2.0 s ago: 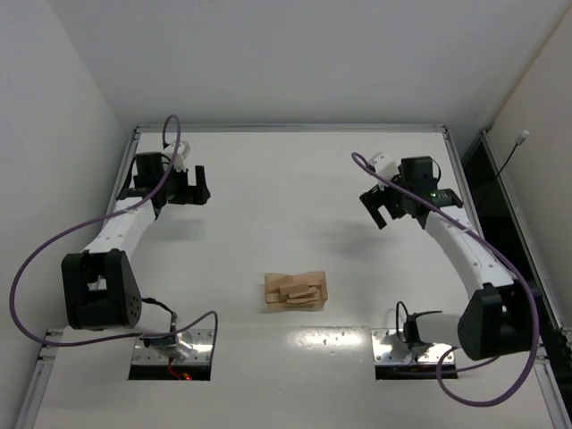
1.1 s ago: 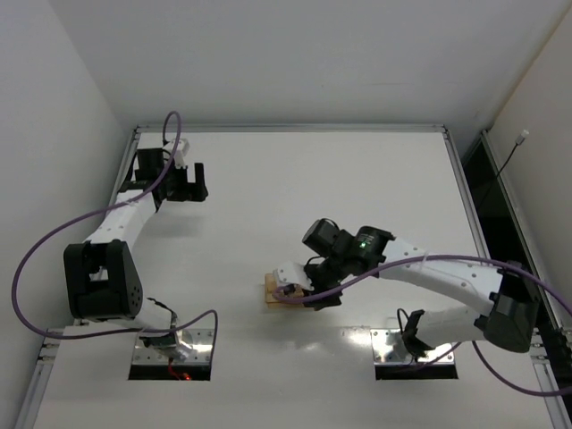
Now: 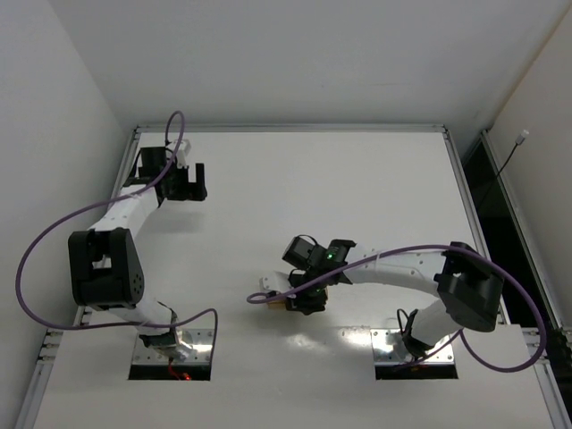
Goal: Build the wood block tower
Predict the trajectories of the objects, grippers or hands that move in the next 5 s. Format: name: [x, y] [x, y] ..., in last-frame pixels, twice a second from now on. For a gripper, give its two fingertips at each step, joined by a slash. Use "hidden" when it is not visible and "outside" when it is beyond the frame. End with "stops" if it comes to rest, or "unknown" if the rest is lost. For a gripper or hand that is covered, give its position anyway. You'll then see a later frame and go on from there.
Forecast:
translucent amber plastic bin: [296, 290] [296, 290] [289, 288] [263, 252] [263, 243] [276, 242] [275, 242] [277, 238] [275, 249] [273, 238] [270, 237]
wood block: hidden hidden hidden [270, 256] [272, 252] [284, 249] [284, 249] [288, 242] [292, 245] [296, 239] [297, 237]
wood block: [279, 297] [279, 297] [272, 294] [247, 252] [250, 240] [263, 239] [261, 238] [265, 234] [267, 232] [267, 227] [276, 228]
wood block: hidden hidden [299, 297] [273, 264] [273, 256] [285, 255] [284, 254] [285, 251] [287, 259] stops
wood block: hidden hidden [284, 295] [258, 257] [260, 247] [273, 247] [271, 246] [272, 244] [271, 253] [272, 246] [274, 255]
robot's right gripper: [304, 315]/[302, 307] [306, 312]/[305, 308] [297, 299]/[297, 299] [265, 258]/[265, 258] [269, 247]/[269, 247] [284, 241]/[284, 241] [283, 224]/[283, 224] [281, 231]/[281, 231] [279, 247]/[279, 247] [277, 243]/[277, 243] [277, 249]/[277, 249]

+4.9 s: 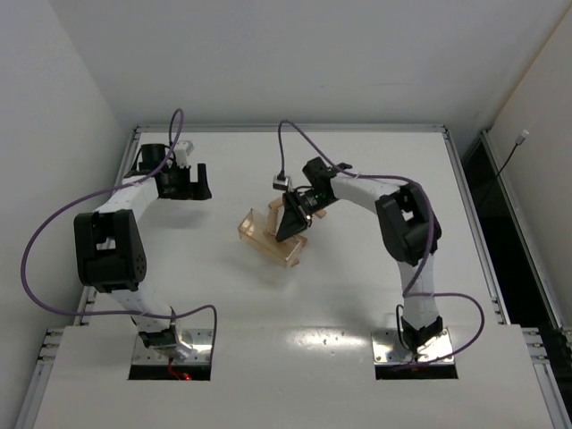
translucent amber plastic bin: [272, 238] [268, 230] [295, 189] [397, 160] [419, 173] stops
wood block: [281, 202] [281, 202] [281, 202] [281, 202] [281, 202] [281, 202] [281, 202] [281, 202] hidden [282, 206] [295, 234]
wood block: hidden [295, 218] [295, 218] [295, 218] [295, 218] [295, 218] [295, 218] [295, 218] [295, 218] [298, 220] [315, 232]
wood block: [272, 223] [290, 243] [290, 243] [290, 243] [290, 243] [290, 243] [290, 243] [290, 243] [290, 243] [289, 244] [287, 250]
wood block: [271, 246] [284, 280] [283, 285] stops
robot's left gripper: [187, 194]/[212, 195] [188, 196]/[212, 197] [186, 193]/[211, 194] [184, 189]/[209, 191] [183, 189]/[209, 190] [185, 189]/[210, 190] [249, 193]/[266, 205] [267, 188]/[281, 198] [273, 199]/[286, 210] [281, 200]/[283, 202] [294, 230]/[296, 233]
robot's right gripper: [277, 241]/[277, 241] [272, 235]/[272, 235] [295, 198]/[295, 198] [386, 162]/[386, 162] [407, 175]/[408, 175] [400, 177]/[421, 174] [368, 158]/[390, 148] [365, 183]/[386, 175] [363, 185]/[382, 177] stops

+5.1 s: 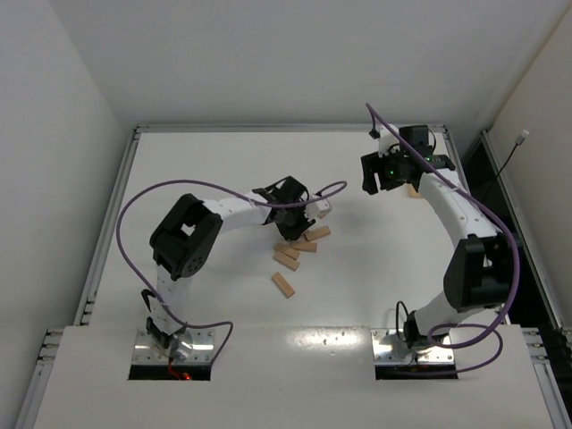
wood block: [296, 237] [285, 226] [280, 214] stops
wood block: [316, 208] [316, 208] [316, 208] [316, 208] [316, 208] [316, 208] [316, 208] [316, 208] [321, 211] [288, 208] [285, 213]
robot's left gripper: [295, 236]/[297, 239] [284, 228]/[287, 231] [280, 214]/[284, 214] [280, 218]/[289, 218] [269, 208]/[296, 209] [219, 127]/[250, 119] [195, 153]/[224, 143] [194, 152]/[223, 141] [193, 161]/[221, 150] [186, 165]/[214, 153] [183, 165]/[211, 152]
robot's right gripper: [363, 187]/[380, 180] [362, 187]/[377, 182] [359, 188]/[374, 185] [357, 188]/[375, 184] [350, 190]/[369, 185] [321, 203]/[338, 195] [309, 214]/[325, 204] [308, 210]/[316, 203] [316, 212]/[320, 210] [286, 202]/[290, 201] [285, 211]/[290, 211]

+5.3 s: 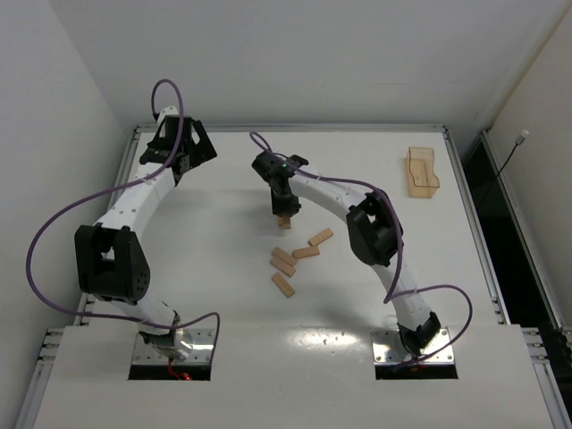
wood block: [321, 237] [321, 237] [321, 237] [321, 237] [321, 237] [321, 237] [321, 237] [321, 237] [321, 237] [321, 237] [314, 222]
robot's left gripper: [181, 165]/[209, 152] [183, 166]/[211, 153] [186, 168]/[213, 156] [187, 169]/[213, 157] [186, 170]/[212, 158] [187, 169]/[213, 158] [202, 167]/[230, 163] [297, 224]/[311, 235] [312, 238]/[323, 249] [320, 237]/[326, 242] [312, 231]/[315, 233]
robot's right gripper: [283, 215]/[287, 214] [279, 213]/[283, 213] [278, 211]/[283, 211] [280, 208]/[284, 208] [271, 211]/[289, 210] [273, 220]/[294, 218] [277, 204]/[297, 190] [396, 195]/[422, 191] [406, 196]/[432, 196] [403, 197]/[428, 197] [398, 200]/[423, 200]

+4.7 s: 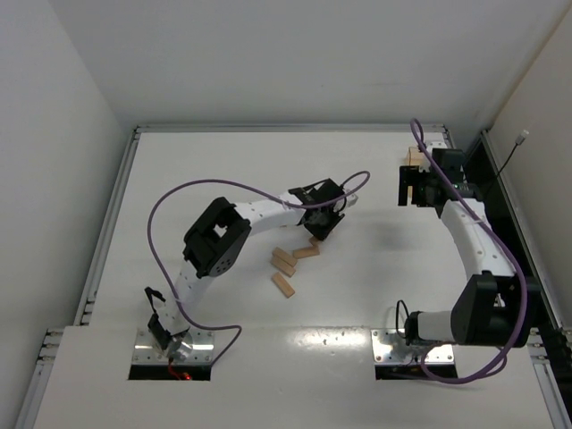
wood block: [321, 237] [307, 208] [288, 196] [281, 195] [282, 202] [282, 206] stops
robot's left gripper: [322, 236]/[325, 239] [306, 205]/[310, 207] [277, 187]/[281, 187] [281, 194]/[286, 194] [281, 204]/[285, 204] [283, 206]/[287, 205] [282, 209]/[286, 209] [273, 211]/[292, 210] [276, 218]/[285, 218] [277, 217]/[289, 216] [268, 212]/[295, 213]
robot's right gripper: [401, 197]/[426, 197] [394, 203]/[417, 203] [390, 202]/[414, 203] [387, 203]/[410, 203] stops

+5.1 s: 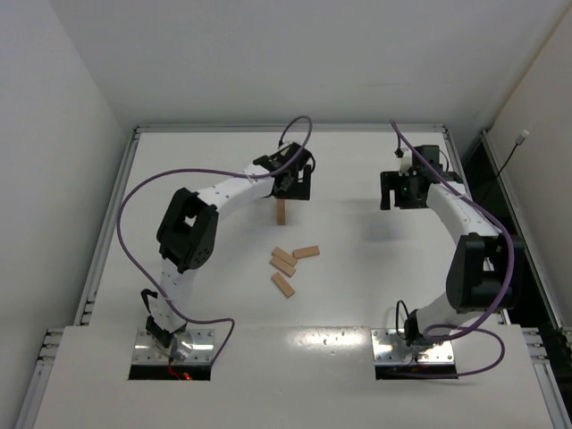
wood block: [306, 252] [306, 252] [306, 252] [306, 252] [305, 250] [301, 242] [293, 228] [286, 213] [280, 191] [281, 193] [281, 202]
robot's left gripper: [274, 196]/[301, 198] [221, 126]/[254, 118] [174, 154]/[200, 140] [181, 158]/[206, 145] [183, 158]/[208, 144] [180, 160]/[204, 145] [177, 164]/[199, 149] [174, 175]/[199, 158] stops
robot's right gripper: [381, 207]/[403, 206] [337, 226]/[350, 212] [315, 276]/[311, 259] [310, 270]/[305, 255] [307, 258]/[304, 243] [303, 258]/[300, 245] [303, 260]/[302, 256] [280, 206]/[283, 204] [276, 189]/[280, 188] [277, 190]/[281, 190] [276, 199]/[281, 199]

